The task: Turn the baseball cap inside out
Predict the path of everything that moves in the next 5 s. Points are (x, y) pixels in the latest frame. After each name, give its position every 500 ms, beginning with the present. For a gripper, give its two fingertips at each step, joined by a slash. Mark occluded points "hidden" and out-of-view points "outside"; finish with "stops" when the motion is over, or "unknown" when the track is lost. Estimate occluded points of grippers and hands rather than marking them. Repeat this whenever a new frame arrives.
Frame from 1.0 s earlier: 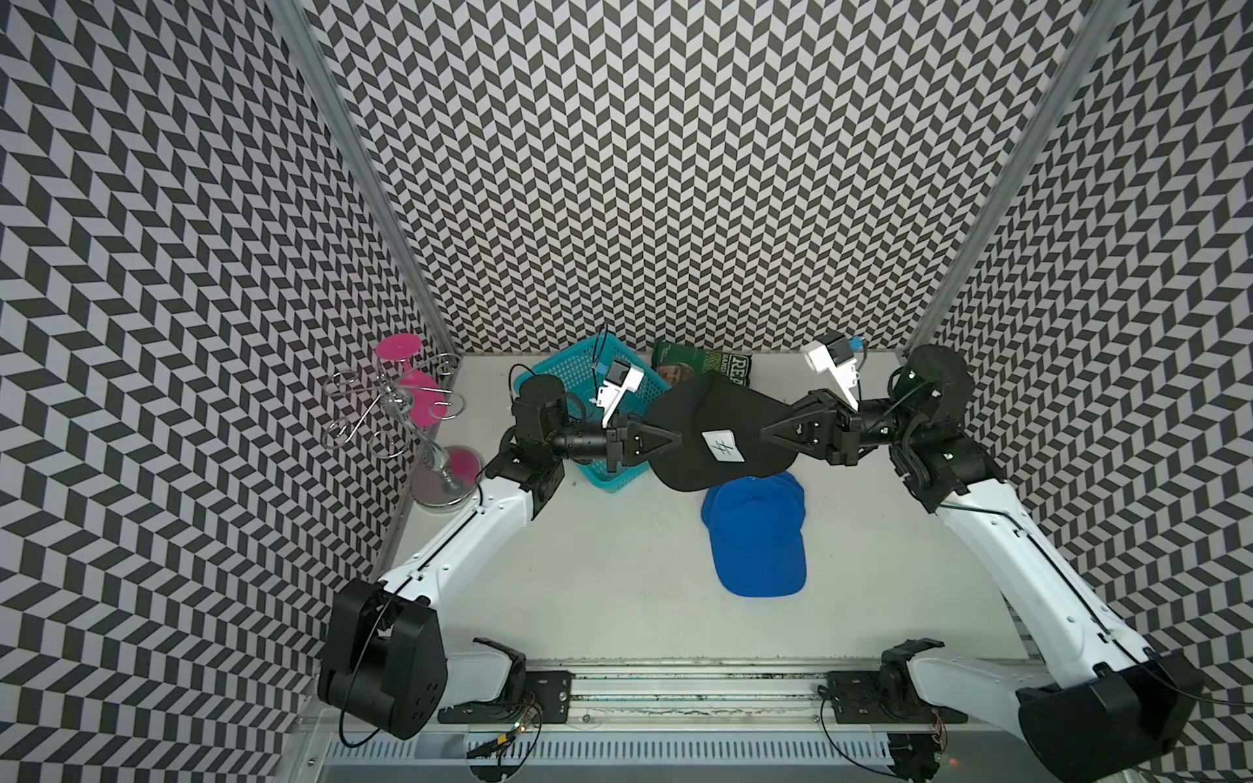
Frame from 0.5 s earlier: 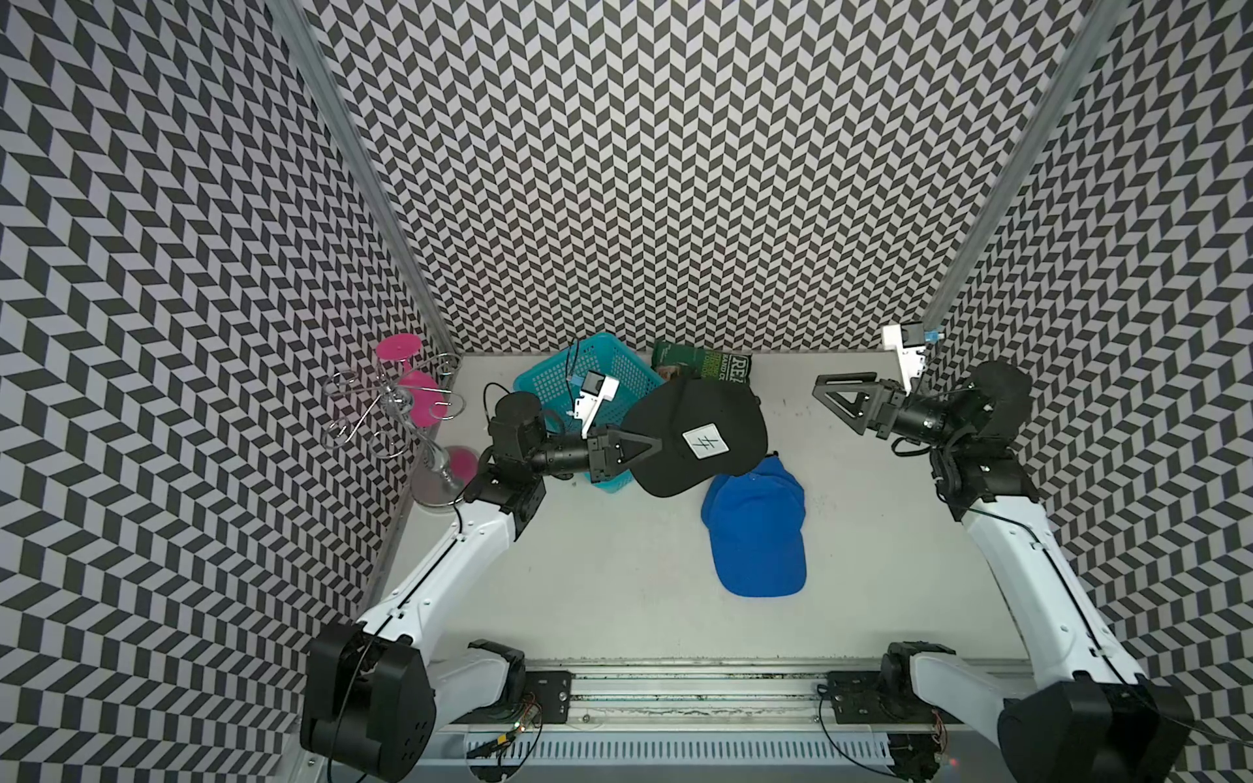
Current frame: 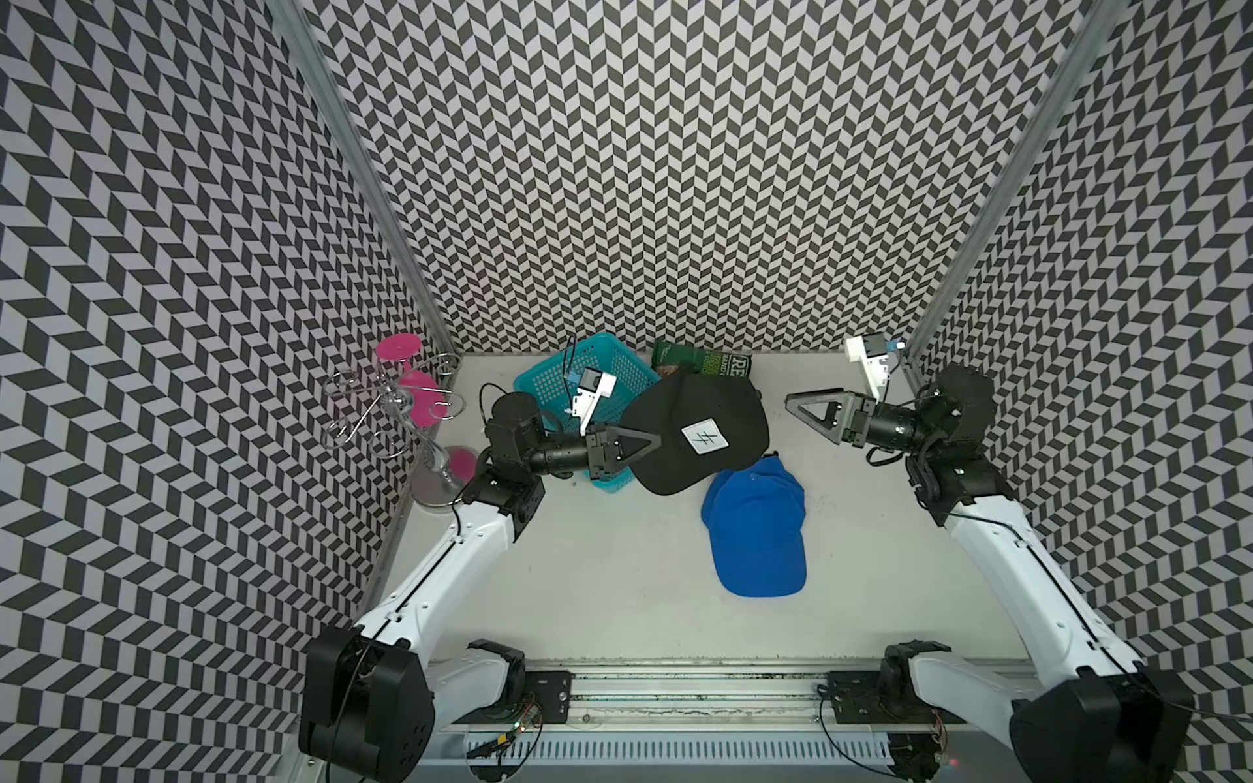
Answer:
black baseball cap with white patch: (695, 431) (697, 433) (689, 450) (666, 530) (644, 542) (622, 552) (606, 552) (623, 550) (640, 549) (650, 548) (650, 548)
robot's left gripper: (659, 441)/(659, 441) (660, 442)/(661, 442) (657, 460)/(657, 460) (633, 548)/(635, 545) (606, 587)/(625, 568) (558, 563)/(596, 531) (540, 569)/(580, 535) (555, 573)/(595, 542) (549, 523)/(592, 504) (496, 450)/(549, 435) (471, 488)/(520, 467)
robot's right gripper: (786, 404)/(786, 400) (759, 405)/(757, 401) (737, 404)/(739, 402) (678, 489)/(682, 483) (657, 513)/(660, 507) (634, 511)/(637, 504) (627, 512)/(630, 505) (672, 503)/(675, 497) (648, 504)/(658, 484) (697, 428)/(741, 395) (856, 418)/(908, 431)

